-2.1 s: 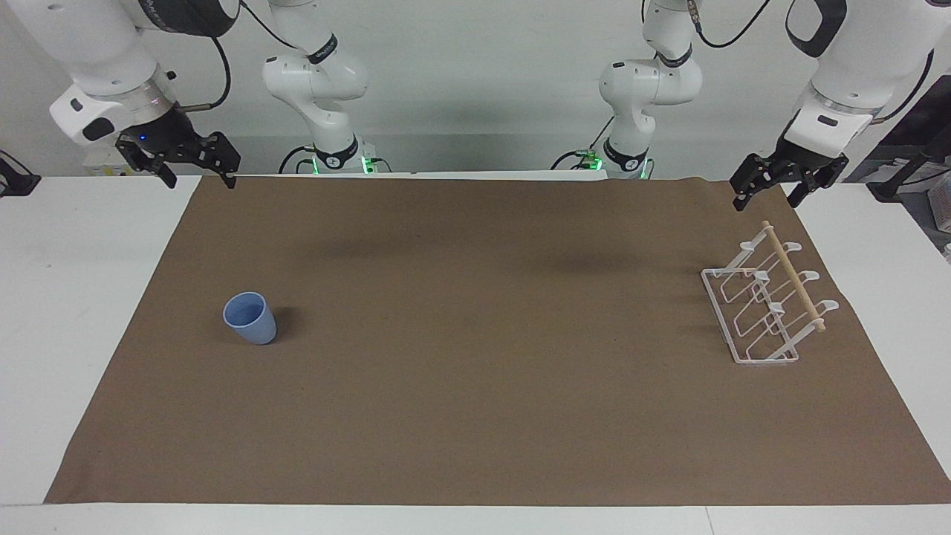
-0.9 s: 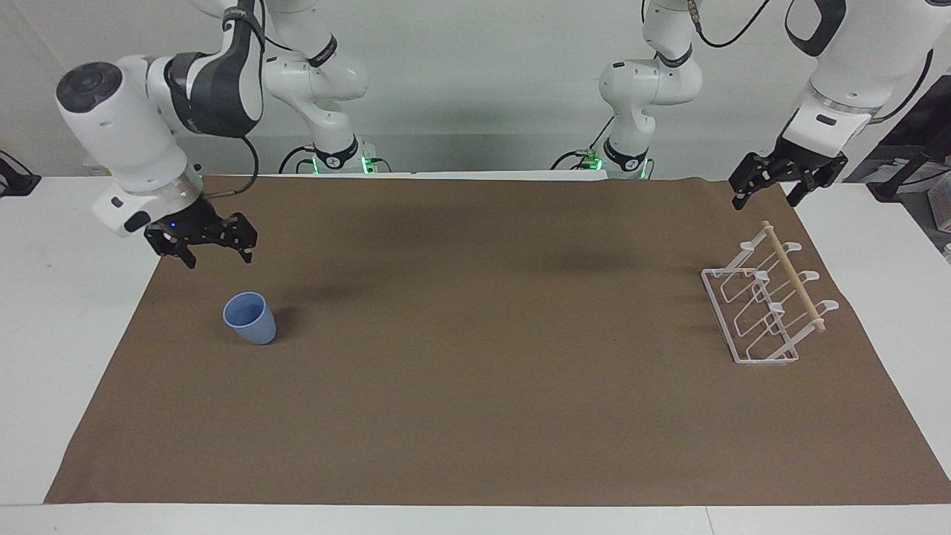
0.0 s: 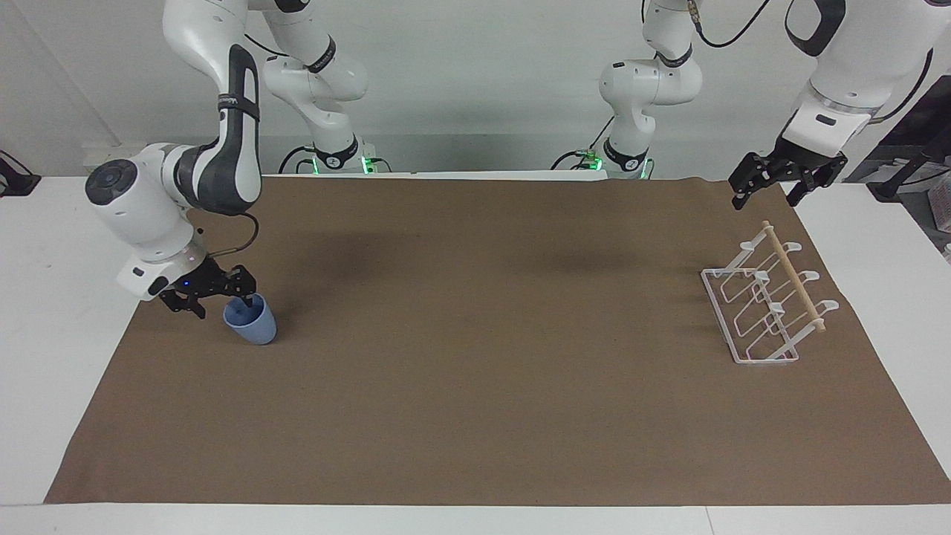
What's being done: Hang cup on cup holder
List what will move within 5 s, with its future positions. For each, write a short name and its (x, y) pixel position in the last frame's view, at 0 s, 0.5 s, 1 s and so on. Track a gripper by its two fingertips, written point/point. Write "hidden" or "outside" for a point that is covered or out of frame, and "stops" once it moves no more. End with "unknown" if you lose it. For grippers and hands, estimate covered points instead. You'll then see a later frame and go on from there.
blue plastic cup: (251, 318) (251, 318) (253, 313) (266, 298) (341, 260) (448, 216) (534, 198) (559, 195) (560, 196) (554, 204) (554, 202)
robot's left gripper: (740, 204)/(791, 201) (740, 204)/(791, 200) (740, 204)/(791, 200) (740, 204)/(791, 200) (741, 204)/(792, 200) (738, 204)/(788, 199) (684, 208)/(720, 191) (638, 211)/(645, 184) (601, 206)/(597, 178) (579, 220)/(576, 190) (566, 234)/(565, 202)
robot's right gripper: (206, 315)/(250, 304) (216, 319)/(249, 311) (233, 316)/(236, 316) (243, 302)/(245, 301) (317, 267)/(318, 266) (429, 231)/(430, 229) (518, 208)/(518, 206) (545, 204)/(546, 203) (543, 205)/(544, 204) stops

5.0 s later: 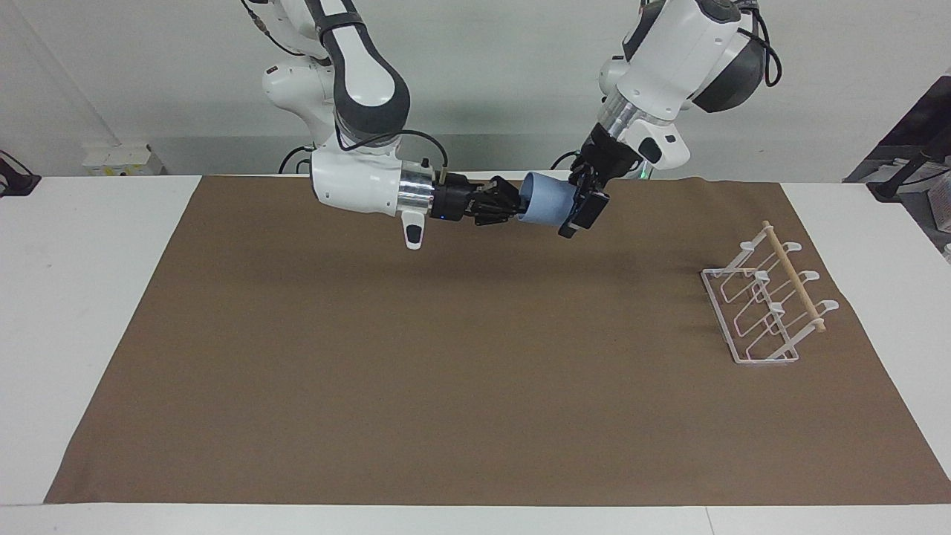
blue plastic cup: (554, 202) (551, 204) (558, 205) (605, 216) (729, 233) (793, 253) (799, 281) (798, 293) (797, 298) (795, 302) (790, 305)
robot's left gripper: (566, 234)/(565, 202) (563, 233)/(563, 208) (564, 233)/(563, 208) (614, 242)/(610, 214) (760, 256)/(751, 226) (857, 265)/(850, 231) (842, 300)/(841, 263) (821, 312)/(826, 275) (822, 319)/(827, 283) (815, 322)/(822, 287) (813, 325)/(821, 291)
robot's right gripper: (539, 210)/(539, 209) (536, 212)/(537, 211) (532, 216)/(542, 204) (463, 241)/(490, 215) (347, 280)/(390, 263) (204, 248)/(255, 245) (170, 189)/(225, 189) stops

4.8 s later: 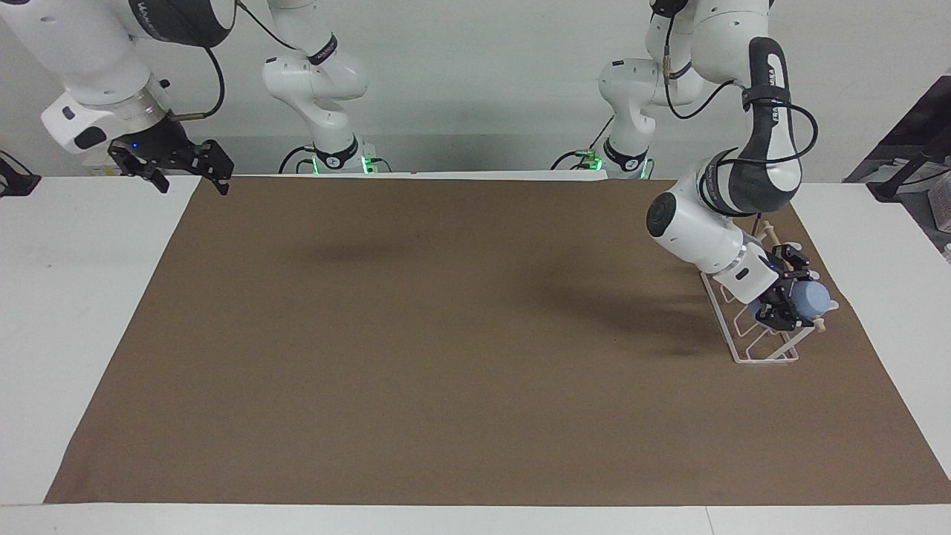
blue plastic cup: (791, 303) (789, 307) (764, 325) stops
robot's left gripper: (813, 322)/(820, 288) (812, 327)/(819, 293) (816, 327)/(824, 282) (826, 315)/(839, 268) (786, 272)/(814, 233) (720, 243)/(766, 227) (747, 227)/(800, 223) (764, 217)/(818, 213) (766, 217)/(820, 212) (766, 208)/(821, 204) (760, 203)/(814, 200)

